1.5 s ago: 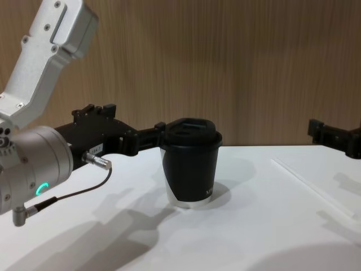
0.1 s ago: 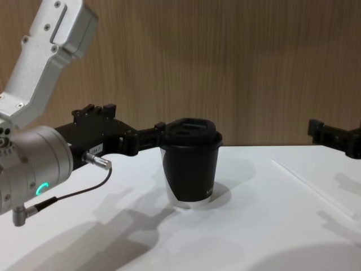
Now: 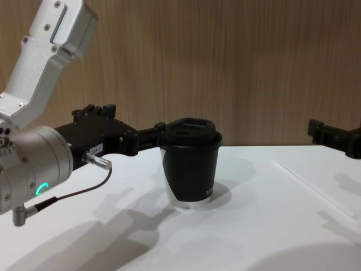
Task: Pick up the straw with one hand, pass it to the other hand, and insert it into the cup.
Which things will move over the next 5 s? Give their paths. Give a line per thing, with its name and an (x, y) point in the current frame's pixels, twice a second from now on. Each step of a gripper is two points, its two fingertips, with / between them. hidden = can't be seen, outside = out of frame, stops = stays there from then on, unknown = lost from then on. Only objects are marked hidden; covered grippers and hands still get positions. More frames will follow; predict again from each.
white straw: (314, 188) (314, 188) (314, 188) (314, 188) (314, 188) (314, 188) (314, 188) (314, 188) (314, 188) (309, 187) (306, 169)
right gripper: (312, 128)/(360, 125) (315, 134)/(360, 131) (317, 141)/(360, 137) (317, 154)/(360, 148) (316, 171)/(359, 163) (314, 183)/(357, 175) (313, 189)/(354, 180) (312, 194)/(350, 186) (320, 197)/(343, 191) (329, 198)/(337, 196) (331, 182)/(336, 181)

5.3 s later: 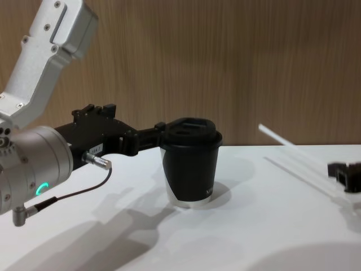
white straw: (305, 155) (287, 93) (261, 45) (233, 23) (211, 7) (201, 3) (198, 2) stops
left gripper: (162, 132)/(112, 112) (162, 132)/(112, 112) (162, 132)/(112, 112) (162, 132)/(112, 112) (162, 130)/(112, 111) (163, 109)/(112, 95) (157, 55)/(105, 54) outside outside outside outside
right gripper: (331, 170)/(336, 169) (315, 112)/(320, 110) (291, 66)/(296, 64) (254, 40)/(260, 38) (223, 17)/(229, 16) (207, 7)/(213, 6) (202, 4)/(207, 3) stops

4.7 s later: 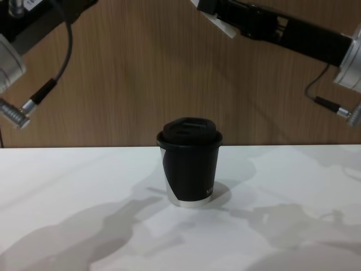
white straw: (196, 2) (196, 2) (196, 2) (196, 2) (196, 2) (196, 2) (192, 2) (176, 6) (160, 18) (155, 38) (154, 48)
right gripper: (200, 3)/(205, 2) (200, 3)/(205, 2) (200, 3)/(205, 2) (200, 3)/(205, 2) (199, 3)/(205, 2) (199, 3)/(205, 2) (190, 1)/(208, 8) (184, 0)/(204, 11) stops

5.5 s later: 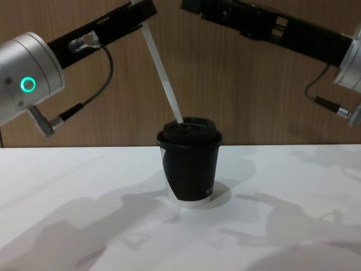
white straw: (155, 56) (157, 62) (160, 71) (165, 92) (170, 113) (171, 118) stops
left gripper: (153, 6)/(146, 8) (156, 17)/(149, 19) (160, 28)/(153, 29) (170, 32)/(148, 38) (181, 35)/(142, 46) (174, 33)/(140, 42) (162, 29)/(138, 35) (152, 29)/(133, 33) (147, 30)/(127, 36) (145, 31)/(125, 37) (144, 32)/(124, 37)
right gripper: (184, 0)/(204, 11) (184, 0)/(204, 11) (184, 0)/(204, 11) (184, 1)/(204, 11) (184, 1)/(204, 12) (193, 15)/(216, 23) (204, 32)/(231, 36) (209, 41)/(239, 43) (207, 37)/(236, 40) stops

